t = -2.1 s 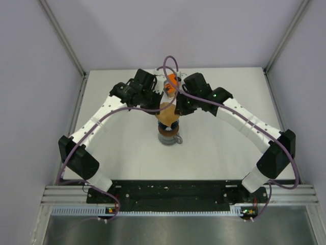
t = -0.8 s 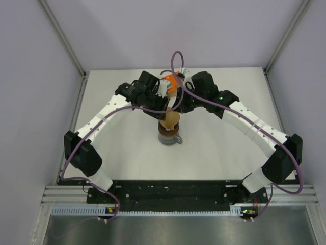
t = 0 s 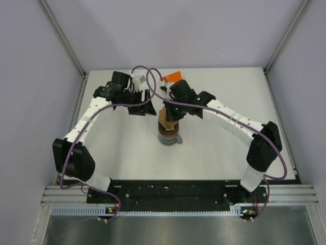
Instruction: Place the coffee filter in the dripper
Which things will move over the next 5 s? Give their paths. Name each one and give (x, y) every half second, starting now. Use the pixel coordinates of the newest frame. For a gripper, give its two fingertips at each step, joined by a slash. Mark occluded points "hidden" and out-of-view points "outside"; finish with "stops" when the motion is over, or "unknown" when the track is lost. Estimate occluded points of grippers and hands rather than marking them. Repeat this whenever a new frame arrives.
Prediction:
robot's left gripper: (146, 114)/(156, 114) (149, 120)/(158, 117) (149, 123)/(158, 119) (153, 122)/(159, 120) (155, 122)/(158, 121) (156, 122)/(159, 121) (155, 122)/(159, 121) (155, 122)/(158, 121) (154, 122)/(158, 121) (152, 119)/(159, 117) (155, 121)/(162, 121)
robot's right gripper: (167, 120)/(167, 120) (167, 126)/(167, 126) (167, 128)/(167, 128) (166, 128)/(167, 127) (165, 127)/(165, 127) (163, 123)/(163, 123) (165, 104)/(167, 102) (158, 115)/(164, 103) (160, 117)/(161, 112) (162, 116)/(162, 115) (166, 121)/(167, 116)

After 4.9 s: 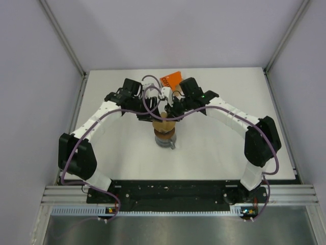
robot's right gripper: (166, 120)/(167, 116) (165, 120)/(167, 114) (163, 118)/(164, 118) (164, 122)/(166, 117) (162, 120)/(162, 120) (163, 125)/(166, 116) (166, 117)/(170, 106) (156, 134)/(160, 117) (158, 137)/(162, 126) (159, 134)/(160, 132) (158, 132)/(159, 129)

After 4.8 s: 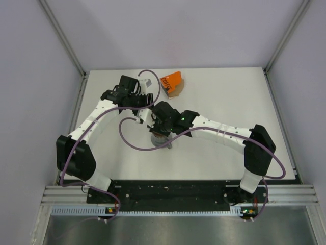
robot's left gripper: (150, 116)/(157, 116) (150, 116)/(157, 116) (149, 115)/(156, 116) (149, 115)/(156, 115) (148, 115)/(155, 115) (145, 113)/(152, 113) (146, 121)/(153, 121) (144, 121)/(151, 122) (145, 119)/(154, 120) (138, 101)/(150, 103) (103, 96)/(117, 92)
robot's right gripper: (158, 130)/(158, 129) (158, 135)/(159, 129) (156, 131)/(156, 130) (156, 139)/(158, 130) (154, 138)/(156, 125) (162, 117)/(169, 109) (163, 126)/(171, 119) (162, 125)/(170, 119) (160, 124)/(169, 117) (161, 109)/(174, 98) (207, 87)/(226, 84)

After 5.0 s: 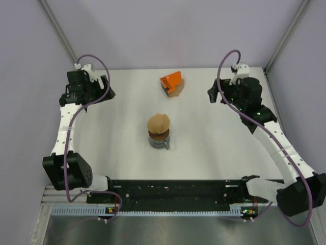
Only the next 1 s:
robot's left gripper: (101, 98)/(115, 94) (101, 121)/(114, 116) (101, 121)/(114, 117)
robot's right gripper: (209, 90)/(228, 88) (221, 114)/(239, 116) (223, 115)/(241, 117)

